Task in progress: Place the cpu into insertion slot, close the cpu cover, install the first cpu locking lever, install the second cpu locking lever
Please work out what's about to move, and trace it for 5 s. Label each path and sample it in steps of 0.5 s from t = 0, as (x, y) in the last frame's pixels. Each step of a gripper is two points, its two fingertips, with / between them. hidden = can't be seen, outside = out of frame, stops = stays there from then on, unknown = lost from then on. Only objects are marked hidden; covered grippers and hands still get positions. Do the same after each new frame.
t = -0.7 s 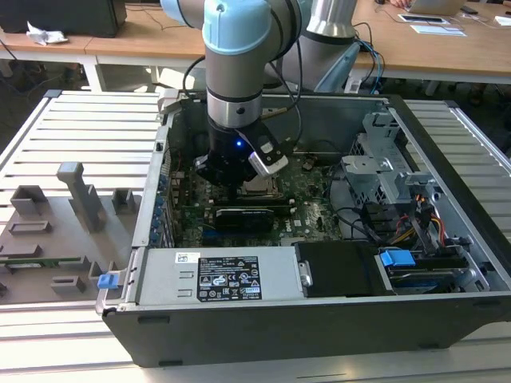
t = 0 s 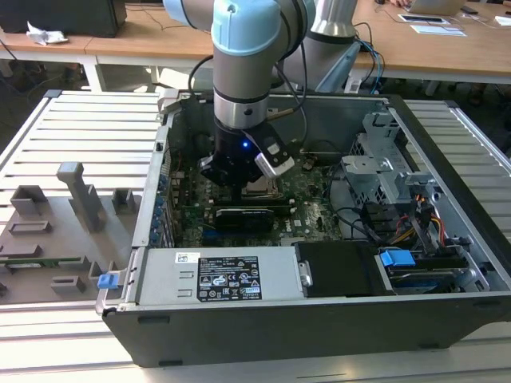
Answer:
gripper: (237, 198)/(236, 198) (237, 200)/(236, 200) (236, 198)/(236, 198) (234, 198)/(234, 198) (234, 198)/(234, 198) (234, 197)/(233, 197) (234, 196)/(233, 196) (234, 196)/(233, 196) (234, 190)/(233, 190) (235, 189)/(235, 189) (242, 188)/(242, 188)

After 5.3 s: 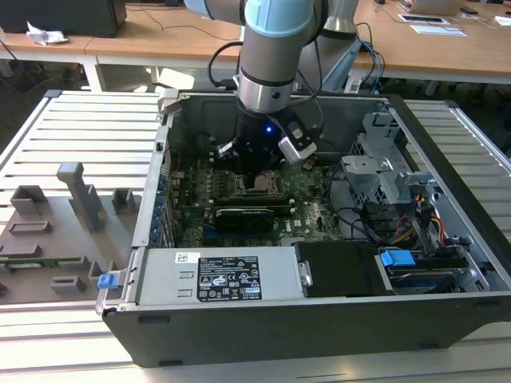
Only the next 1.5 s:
gripper: (250, 186)/(249, 186) (259, 181)/(259, 182) (259, 178)/(259, 178) (261, 166)/(260, 166)

